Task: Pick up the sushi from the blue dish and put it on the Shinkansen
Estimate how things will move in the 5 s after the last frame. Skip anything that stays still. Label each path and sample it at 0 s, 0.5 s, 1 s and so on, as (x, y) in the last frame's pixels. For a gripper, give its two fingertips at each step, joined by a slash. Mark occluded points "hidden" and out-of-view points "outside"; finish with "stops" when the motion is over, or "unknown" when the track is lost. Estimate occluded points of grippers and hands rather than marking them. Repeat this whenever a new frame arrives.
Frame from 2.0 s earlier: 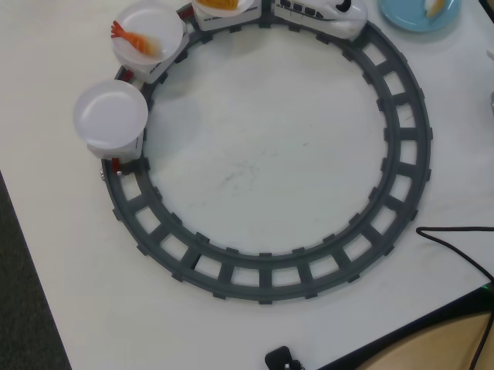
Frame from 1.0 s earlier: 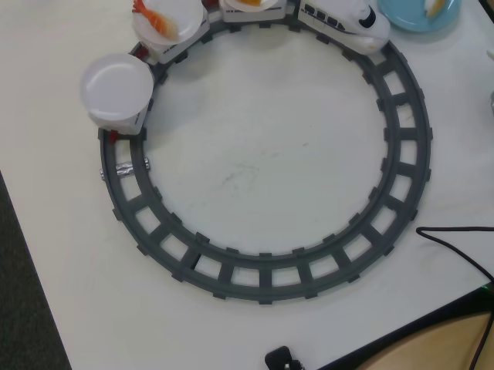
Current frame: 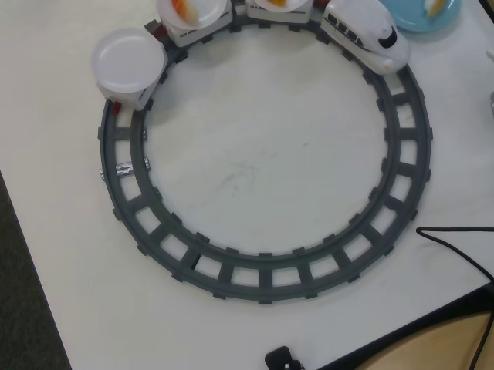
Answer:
pale yellow sushi: (435, 5) (435, 5) (435, 5) (435, 5) (435, 5) (438, 9) hidden hidden hidden hidden (469, 22)
white toy Shinkansen locomotive: (366, 33) (375, 42) (383, 52) (390, 62) (398, 72) (404, 83) (408, 97) (412, 111) (414, 125) (415, 138) (415, 152)
yellow egg sushi: (272, 0) (286, 0) (297, 1) (308, 2) (320, 2) (330, 6) (342, 11) (354, 17) (364, 25) (373, 33) (381, 42)
red shrimp sushi: (182, 5) (195, 2) (208, 1) (221, 1) (234, 0) hidden hidden hidden (293, 0) (300, 0) (311, 0)
train car with white plate: (280, 0) (293, 0) (306, 2) (320, 5) (333, 7) (345, 12) (358, 18) (370, 26) (380, 34) (389, 44) (397, 55)
train car with white plate: (194, 8) (206, 3) (219, 2) (232, 1) (245, 0) (259, 0) (272, 0) (286, 0) (300, 0) (313, 1) (327, 5)
train car with white plate: (129, 66) (137, 55) (146, 45) (155, 35) (164, 25) (175, 18) (187, 11) (200, 5) (213, 1) (227, 0) (240, 0)
white robot gripper: (487, 52)/(492, 62) outside outside outside (426, 7)/(445, 8) (431, 12)/(446, 13) outside outside outside outside (470, 11)/(465, 37)

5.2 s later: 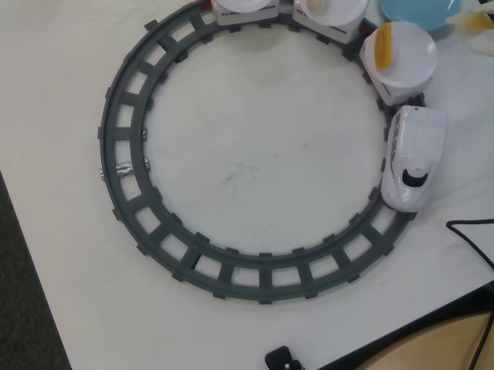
pale yellow sushi: (469, 22) (419, 31) (397, 30) (406, 13) (404, 15) (403, 18) (403, 21) (403, 25) (403, 25) (404, 27) (407, 29)
white toy Shinkansen locomotive: (415, 157) (410, 171) (406, 184) (400, 197) (392, 209) (384, 220) (374, 231) (363, 241) (351, 250) (338, 258) (324, 264)
yellow egg sushi: (384, 46) (391, 57) (397, 69) (402, 81) (405, 94) (408, 107) (409, 121) (409, 134) (407, 147) (405, 159) (401, 172)
red shrimp sushi: (316, 0) (329, 1) (342, 5) (354, 11) (366, 18) (377, 25) (387, 35) (396, 46) (404, 57) (410, 69) (415, 82)
train car with white plate: (401, 59) (407, 71) (412, 84) (416, 96) (418, 110) (420, 124) (420, 138) (419, 153) (415, 167) (410, 181) (404, 194)
train car with white plate: (332, 6) (343, 11) (355, 17) (366, 25) (376, 33) (386, 42) (395, 53) (403, 65) (409, 77) (414, 90) (418, 103)
train car with white plate: (245, 0) (258, 0) (270, 0) (283, 0) (297, 0) (311, 1) (324, 4) (337, 8) (349, 14) (361, 21) (371, 28)
white robot gripper: (470, 11)/(465, 37) (417, 15)/(419, 44) (394, 14)/(396, 40) (405, 0)/(404, 25) (404, 1)/(405, 28) (402, 2)/(406, 30) (402, 5)/(406, 34) (402, 9)/(406, 37) (402, 9)/(406, 38) (402, 12)/(406, 40) (403, 14)/(408, 41)

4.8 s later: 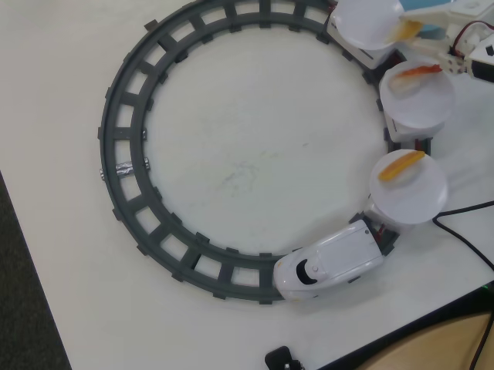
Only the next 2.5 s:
pale yellow sushi: (405, 31) (409, 26) (417, 17) (409, 36) (415, 47) (419, 54)
white toy Shinkansen locomotive: (330, 261) (315, 267) (299, 271) (283, 273) (268, 274) (259, 275)
yellow egg sushi: (403, 167) (398, 180) (391, 192) (384, 203) (374, 213) (369, 219)
red shrimp sushi: (413, 77) (418, 90) (421, 104) (421, 118) (422, 131) (422, 139)
train car with white plate: (407, 189) (401, 201) (393, 214) (384, 225) (373, 235) (366, 240)
train car with white plate: (417, 98) (419, 111) (421, 125) (421, 138) (419, 151) (418, 159)
train car with white plate: (367, 25) (377, 33) (387, 42) (394, 54) (402, 65) (407, 71)
white robot gripper: (401, 15)/(406, 42) (407, 11)/(412, 39) (415, 2)/(418, 30) (414, 25)/(415, 52) outside outside

